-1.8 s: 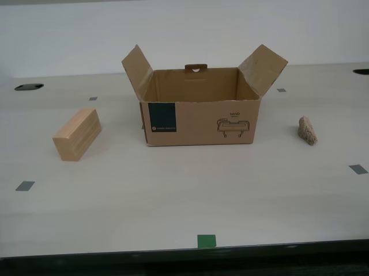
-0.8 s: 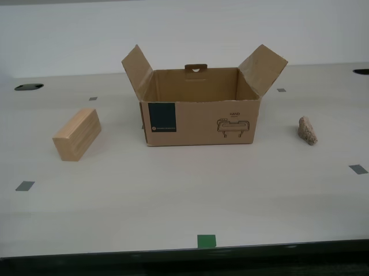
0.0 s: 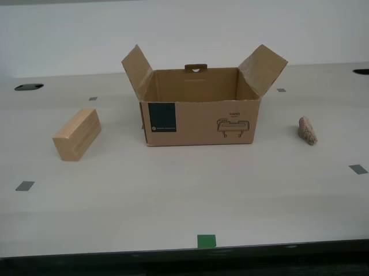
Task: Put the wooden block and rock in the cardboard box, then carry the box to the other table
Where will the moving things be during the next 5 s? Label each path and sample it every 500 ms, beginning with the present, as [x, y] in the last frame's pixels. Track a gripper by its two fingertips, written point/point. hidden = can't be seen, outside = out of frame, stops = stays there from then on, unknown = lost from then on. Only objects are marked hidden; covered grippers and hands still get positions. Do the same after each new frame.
left gripper: outside outside outside outside outside [20, 34]/[59, 22] [21, 37]/[60, 24] [24, 43]/[63, 31] [33, 61]/[71, 52] [44, 81]/[80, 75] [57, 102]/[91, 100]
right gripper: outside outside outside outside outside outside outside [318, 57]/[359, 67] [312, 77]/[352, 86] [308, 92]/[346, 100] [305, 100]/[341, 108]

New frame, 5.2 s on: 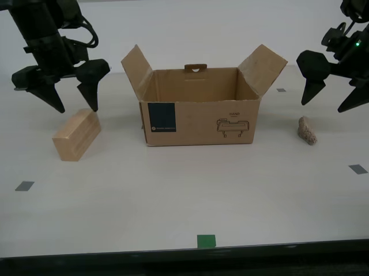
left gripper: [63, 112]/[96, 110] [58, 118]/[91, 120] [59, 131]/[92, 134] [60, 136]/[94, 139] stops
right gripper: [303, 104]/[339, 111] [301, 113]/[337, 118] [295, 118]/[330, 123] [294, 116]/[328, 120] [293, 117]/[327, 120] [292, 120]/[326, 121] [291, 121]/[324, 120] [290, 117]/[322, 116] [290, 118]/[322, 117] [292, 123]/[323, 122] [293, 128]/[324, 127]

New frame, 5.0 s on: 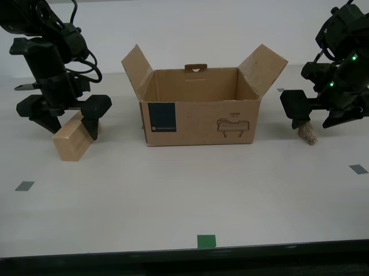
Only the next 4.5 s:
wooden block: [77, 135] [77, 135] [77, 135] [77, 135] [77, 135] [77, 135] [77, 135] [77, 102] [69, 41] [83, 8]
small brown rock: [307, 131] [307, 131] [307, 131] [307, 131] [308, 131] [309, 131] [310, 131] [318, 93] [336, 41] hidden
left gripper: [61, 136]/[95, 139] [61, 136]/[95, 139] [61, 136]/[95, 139] [61, 136]/[93, 140] [63, 136]/[92, 139] [65, 135]/[91, 139] [67, 134]/[89, 139] [68, 101]/[90, 106] [59, 40]/[83, 44] outside
right gripper: [293, 128]/[324, 127] [294, 130]/[324, 129] [296, 130]/[322, 129] [296, 137]/[321, 135] [298, 137]/[319, 134] [300, 136]/[317, 134] [301, 135]/[315, 133] [308, 97]/[323, 94] [323, 43]/[341, 41] outside

